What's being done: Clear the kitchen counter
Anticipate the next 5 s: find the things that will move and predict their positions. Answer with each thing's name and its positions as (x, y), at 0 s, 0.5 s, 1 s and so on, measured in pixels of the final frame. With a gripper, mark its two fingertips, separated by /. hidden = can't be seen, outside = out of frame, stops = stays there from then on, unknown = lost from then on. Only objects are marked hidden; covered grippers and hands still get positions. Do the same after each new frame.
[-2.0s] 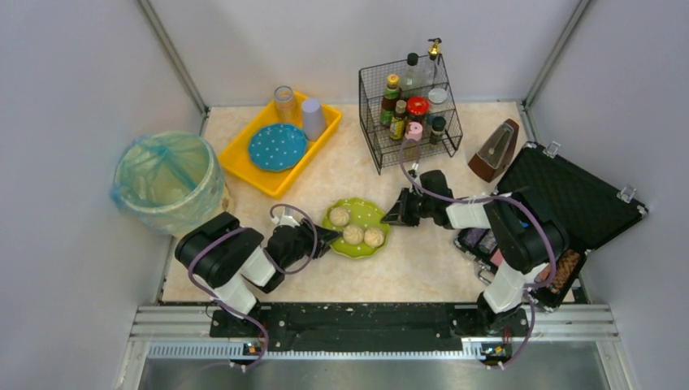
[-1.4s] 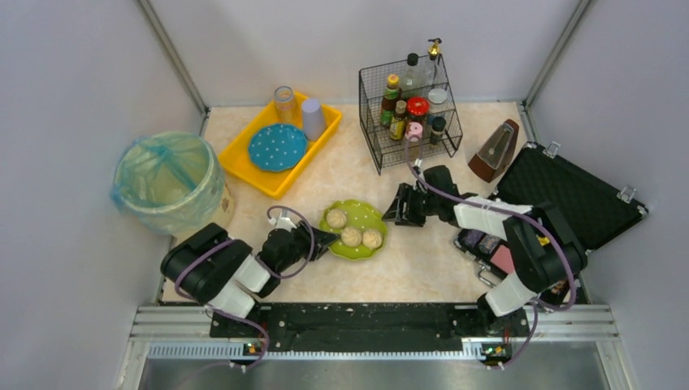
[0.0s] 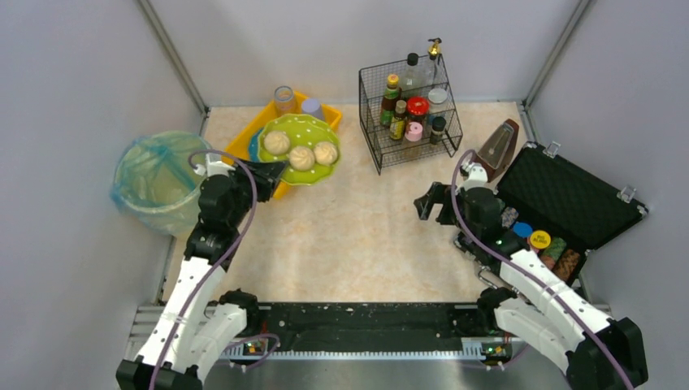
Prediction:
green dotted plate: (299, 149) (236, 143) (174, 142) (140, 163) (154, 167) (163, 166) (149, 171) (149, 162) (170, 146) (205, 134) (245, 137)
pale round bun 1: (277, 142) (214, 145) (152, 152) (121, 172) hidden hidden hidden hidden hidden hidden hidden
pale round bun 2: (301, 158) (243, 150) (185, 147) (157, 166) (180, 179) (201, 184) hidden hidden hidden hidden hidden
pale round bun 3: (325, 153) (262, 140) (199, 130) (165, 153) (179, 161) (193, 162) hidden hidden hidden hidden hidden
robot's left gripper: (284, 166)/(286, 161) (223, 149)/(222, 142) (175, 162)/(172, 154) (145, 187)/(144, 179) (143, 191)/(147, 183) (152, 176)/(159, 170) (138, 178)/(145, 172) (125, 176)/(132, 168) (128, 168)/(135, 160) (182, 136)/(187, 130) (218, 137)/(223, 132)

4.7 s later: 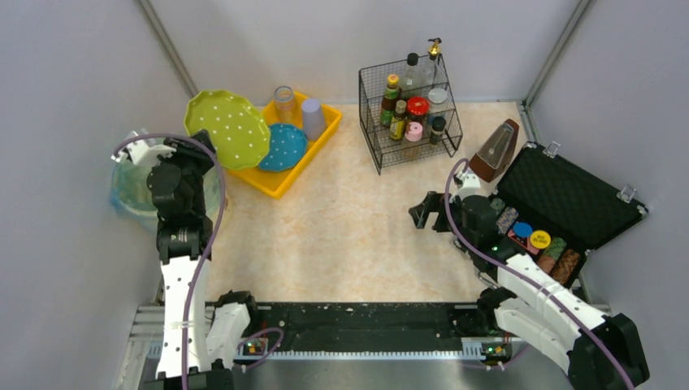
green dotted plate: (227, 129) (260, 143) (270, 135) (270, 138) (274, 141) stops
robot's left gripper: (198, 135)/(203, 130) (233, 142)/(239, 137) (244, 135)/(249, 130) (247, 140)/(251, 134) (254, 146)/(257, 140) (252, 143)/(262, 128) (253, 156)/(268, 138) (253, 152)/(270, 136) (252, 148)/(272, 133) (251, 139)/(279, 128) (204, 174)/(238, 167)
robot's right gripper: (410, 209)/(438, 208) (412, 208)/(439, 208) (412, 209)/(439, 208) (412, 209)/(439, 209) (412, 210)/(440, 210) (413, 210)/(440, 210) (412, 210)/(440, 210) (412, 210)/(440, 210) (413, 210)/(440, 211) (424, 193)/(454, 195) (473, 183)/(509, 188)

